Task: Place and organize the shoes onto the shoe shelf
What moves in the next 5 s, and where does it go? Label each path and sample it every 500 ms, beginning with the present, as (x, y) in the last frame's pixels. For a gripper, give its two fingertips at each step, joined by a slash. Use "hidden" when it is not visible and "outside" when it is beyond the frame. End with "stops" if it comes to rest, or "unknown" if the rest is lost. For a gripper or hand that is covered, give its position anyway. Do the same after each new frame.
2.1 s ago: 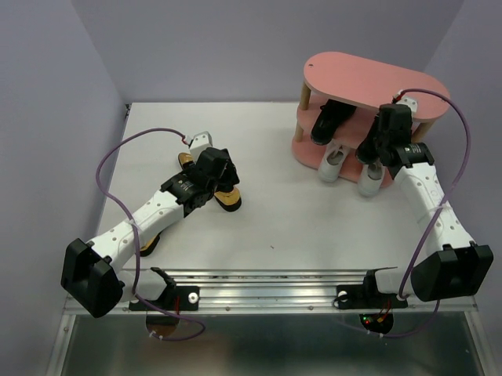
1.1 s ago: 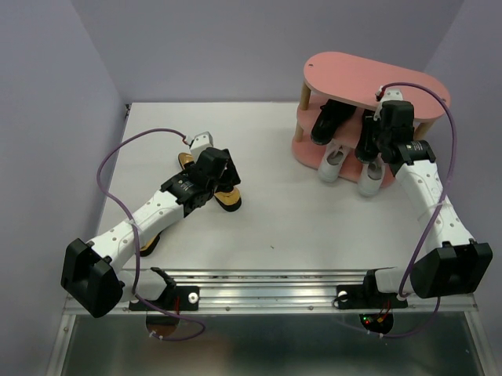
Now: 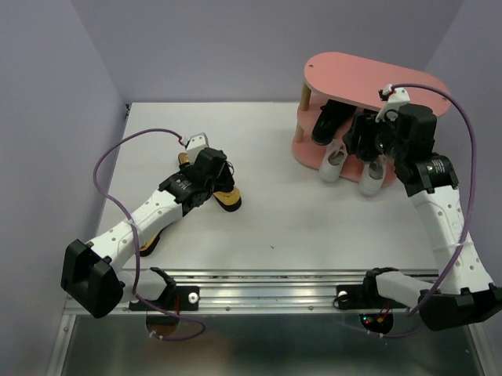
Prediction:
gold loafer: (209, 182) (209, 182) (209, 182) (209, 182) (224, 179) (281, 119) (347, 60) (390, 43) (409, 56) (406, 61) (406, 71)
robot's left gripper: (204, 183)/(226, 176) (152, 168)/(174, 153) (142, 169)/(165, 155) (143, 173)/(166, 159) (143, 175)/(165, 160) (137, 174)/(159, 159) (140, 173)/(162, 158) (145, 173)/(167, 159) (149, 172)/(170, 158) stops
robot's right gripper: (340, 137)/(365, 134) (250, 187)/(269, 174) (226, 185)/(246, 175) (231, 185)/(233, 184) (249, 178)/(249, 178) (265, 100)/(266, 100) (370, 69)/(371, 69) (410, 81)/(410, 81) (421, 91)/(421, 91) (422, 93)/(423, 93) (418, 75)/(436, 89)

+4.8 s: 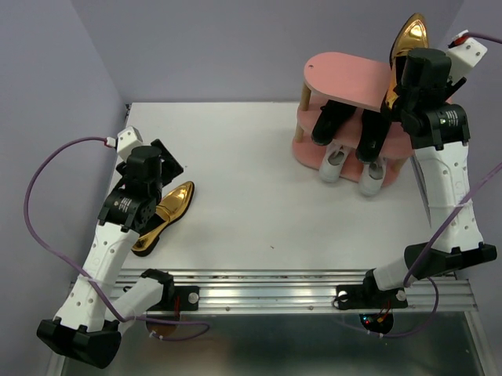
gold loafer: (406, 67) (406, 78) stops
gold loafer: (161, 218) (161, 218) (161, 218) (162, 218) (163, 218) (174, 213) (198, 204) (217, 194) (220, 192) (220, 192) (224, 192)
robot's left gripper: (152, 174)/(173, 160) (154, 175)/(176, 163) (156, 176)/(179, 164) (156, 197)/(177, 185) (154, 216)/(172, 197) (172, 206)/(172, 206) (203, 195)/(203, 195) (219, 184)/(236, 172) (181, 171)/(204, 165) (187, 205)/(204, 202) (206, 210)/(222, 205)
robot's right gripper: (416, 82)/(432, 94) (413, 73)/(440, 93) (416, 70)/(449, 92) (328, 85)/(354, 79) (279, 124)/(300, 112) (274, 138)/(295, 127) (273, 141)/(294, 130) (272, 150)/(294, 140) (274, 149)/(297, 139) stops

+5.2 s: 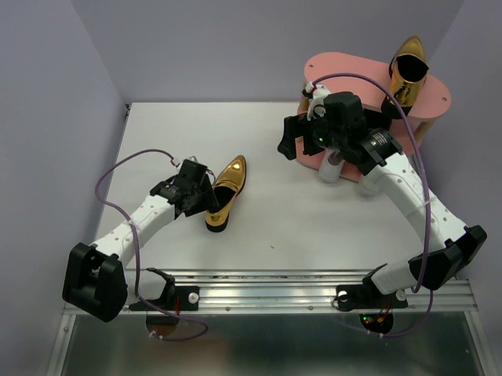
gold loafer: (226, 193) (219, 184) (214, 152) (221, 124) (224, 149) (226, 174) (225, 180) (223, 180) (224, 186) (226, 123) (272, 72)
robot's left gripper: (200, 209)/(215, 204) (204, 208)/(204, 208) (191, 166)/(191, 166) (202, 147)/(202, 147) (209, 191)/(209, 191) (210, 191)/(224, 181) (170, 161)/(184, 148) (172, 171)/(187, 159) (170, 172)/(184, 161) (170, 173)/(183, 163) (163, 172)/(176, 162)
robot's right gripper: (277, 148)/(301, 139) (279, 147)/(304, 139) (281, 145)/(306, 136) (293, 124)/(320, 116) (256, 149)/(281, 140) (257, 170)/(283, 164) (236, 185)/(260, 180) (228, 189)/(248, 189) (239, 192)/(239, 192) (240, 136)/(240, 136) (302, 79)/(302, 79)

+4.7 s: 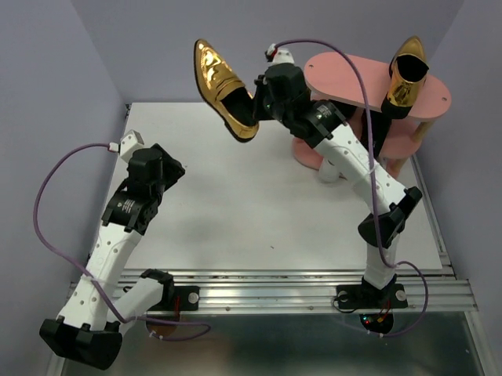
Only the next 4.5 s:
gold loafer: (225, 92) (295, 62) (317, 56) (341, 52) (357, 50) (367, 56) (368, 65) (366, 70) stops
robot's left gripper: (165, 173)/(178, 162) (163, 172)/(176, 162) (163, 172)/(176, 162) (164, 172)/(177, 162) (164, 173)/(177, 164) (166, 174)/(178, 164) (166, 174)/(179, 165) (165, 175)/(178, 165) (157, 171)/(171, 161) (138, 162)/(153, 150)
robot's right gripper: (253, 103)/(253, 103) (316, 78)/(316, 78) (331, 73)/(331, 73) (356, 73)/(356, 73) (371, 73)/(371, 73) (384, 78)/(384, 78) (378, 60)/(393, 77) (340, 56)/(371, 66) (286, 101)/(308, 85) (250, 150)/(275, 140)

